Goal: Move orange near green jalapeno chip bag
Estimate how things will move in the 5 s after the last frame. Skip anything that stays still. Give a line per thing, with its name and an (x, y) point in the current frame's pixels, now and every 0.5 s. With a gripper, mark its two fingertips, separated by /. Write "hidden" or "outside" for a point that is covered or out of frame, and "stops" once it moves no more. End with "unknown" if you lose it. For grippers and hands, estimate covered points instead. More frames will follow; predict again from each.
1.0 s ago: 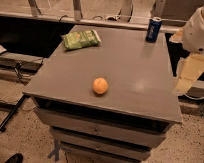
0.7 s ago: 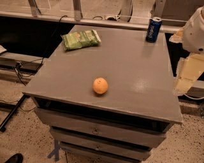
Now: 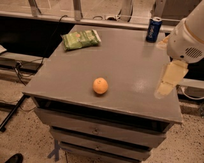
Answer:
orange: (100, 86) (100, 86) (100, 86) (100, 86) (100, 86) (101, 85) (102, 84) (122, 68) (129, 64) (122, 56) (113, 48)
robot gripper: (159, 96)/(158, 46) (131, 98)/(136, 54) (108, 100)/(118, 59) (103, 100)/(115, 63) (99, 100)/(112, 67) (96, 97)/(107, 73) (96, 89)/(101, 78) (116, 74)/(122, 63) (123, 69)/(129, 59) (116, 61)/(122, 51) (107, 53)/(112, 44)

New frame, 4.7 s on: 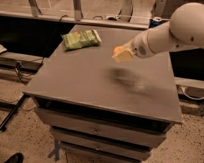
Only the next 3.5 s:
orange: (120, 53) (109, 46) (101, 43) (96, 43) (94, 45) stops
robot gripper: (113, 58)/(120, 48) (103, 50)/(109, 42) (96, 47)/(101, 39) (91, 46)/(96, 39) (88, 47)/(94, 40) (85, 49)/(94, 37) (84, 52)/(97, 34) (86, 52)/(100, 33)

